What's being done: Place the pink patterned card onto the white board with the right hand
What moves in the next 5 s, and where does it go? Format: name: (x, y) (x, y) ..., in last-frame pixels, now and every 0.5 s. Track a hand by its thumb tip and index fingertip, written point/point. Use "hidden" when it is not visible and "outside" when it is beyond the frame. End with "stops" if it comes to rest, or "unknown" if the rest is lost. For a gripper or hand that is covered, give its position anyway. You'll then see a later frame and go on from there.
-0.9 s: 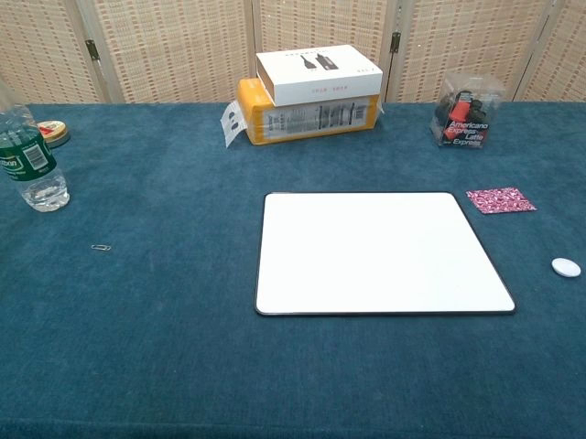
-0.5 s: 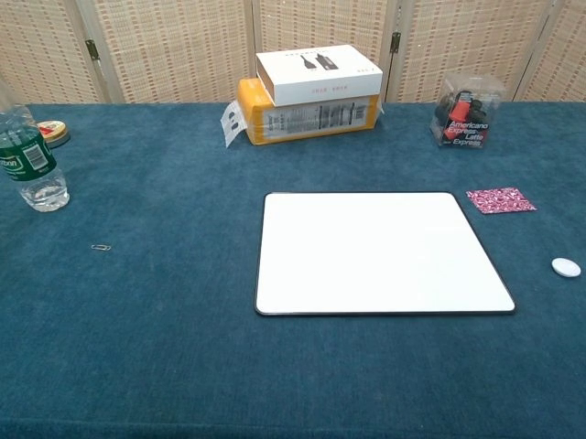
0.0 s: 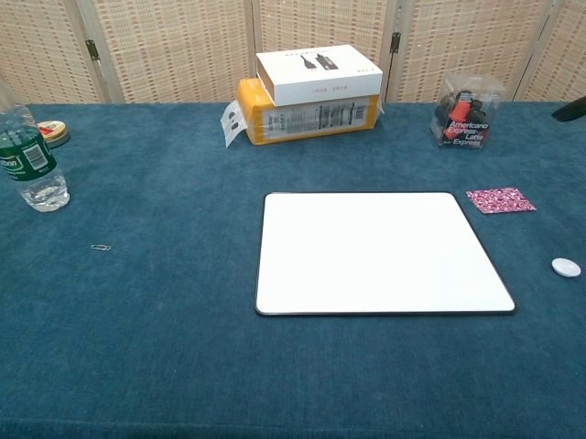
pink patterned card: (501, 200) (501, 200) (501, 200) (501, 200) (501, 200) (501, 200) (498, 202) (491, 196) (451, 200) (420, 210) (409, 222)
right robot hand: (584, 172)/(557, 119) (580, 178)/(537, 129) (567, 187)/(531, 146) (533, 206)/(502, 171) (521, 210)/(491, 179) (519, 214)/(489, 184) (512, 214)/(488, 188) (507, 204)/(489, 184) (469, 207)/(449, 187) (442, 216)/(409, 182) (455, 223)/(402, 166)

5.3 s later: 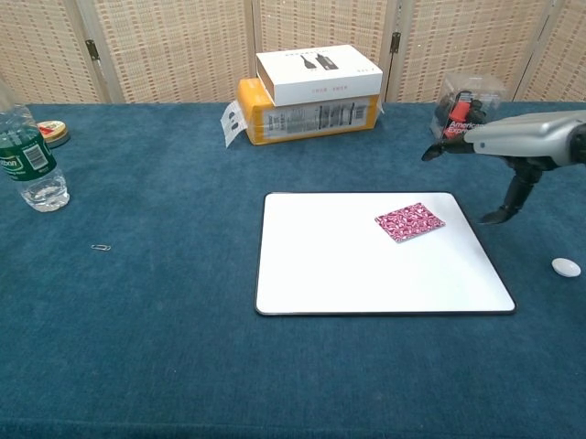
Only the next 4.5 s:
white round magnet: (566, 267) (566, 267) (566, 267) (566, 267) (566, 267) (570, 261) (518, 214) (426, 199) (419, 207) (414, 212)
right robot hand: (482, 220)/(425, 158) (548, 258)/(504, 221) (568, 272)/(533, 241) (581, 281)/(549, 252) (573, 279)/(551, 258) (574, 273)/(557, 253) (523, 225)/(507, 205) (428, 209)/(417, 192) (422, 216)/(409, 199) (429, 210)/(392, 177)

